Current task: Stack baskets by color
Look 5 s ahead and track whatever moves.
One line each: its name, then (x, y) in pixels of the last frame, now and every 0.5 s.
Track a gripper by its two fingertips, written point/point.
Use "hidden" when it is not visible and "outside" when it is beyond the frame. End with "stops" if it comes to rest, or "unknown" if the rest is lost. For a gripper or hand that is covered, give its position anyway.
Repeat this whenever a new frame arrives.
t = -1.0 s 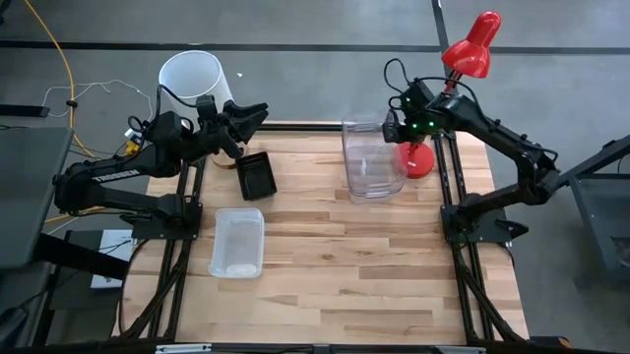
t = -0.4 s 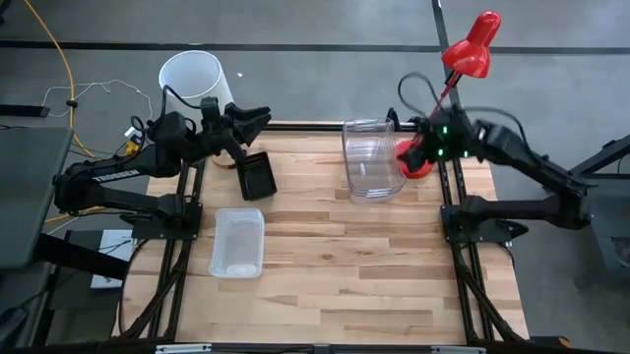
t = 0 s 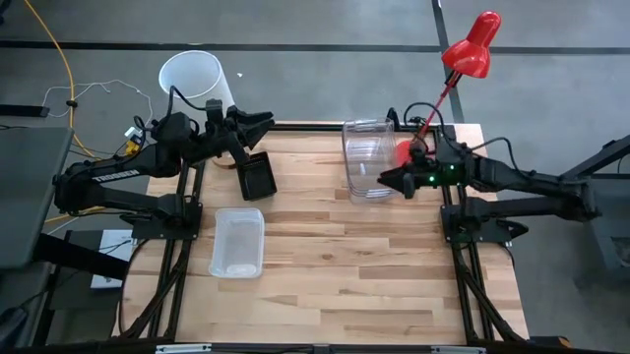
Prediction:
translucent white plastic basket: (237, 243) (237, 243) (237, 243) (240, 231) (242, 219) (242, 215) stops
robot's left gripper: (271, 113)/(273, 120) (279, 173)/(279, 175) (237, 234)/(237, 234) (240, 218)/(240, 218) (247, 195)/(247, 195) (253, 184)/(253, 184) (273, 169)/(273, 169) (252, 187)/(252, 187) (225, 175)/(225, 175) (242, 187)/(242, 187) (245, 194)/(245, 194)
robot's right gripper: (377, 179)/(380, 174) (365, 203)/(365, 202) (364, 194)/(364, 193) (364, 190)/(364, 190) stops

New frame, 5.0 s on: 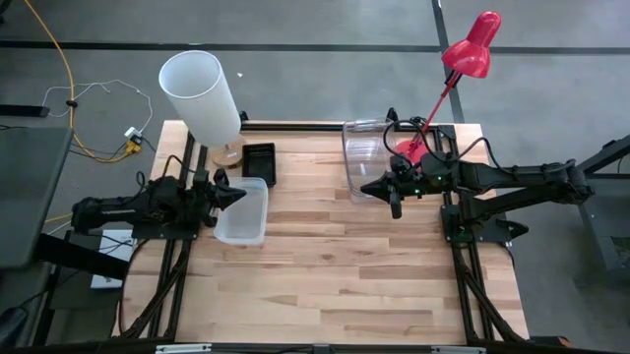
robot's left gripper: (245, 194)/(245, 194) (247, 198)/(247, 198) (248, 198)/(248, 198) (248, 198)/(248, 198) (248, 198)/(248, 198) (248, 198)/(248, 198) (248, 200)/(248, 200) (246, 215)/(246, 215) stops
robot's right gripper: (360, 189)/(360, 189) (367, 195)/(367, 195) (393, 197)/(393, 197) (411, 191)/(411, 191) (399, 201)/(399, 201) stops

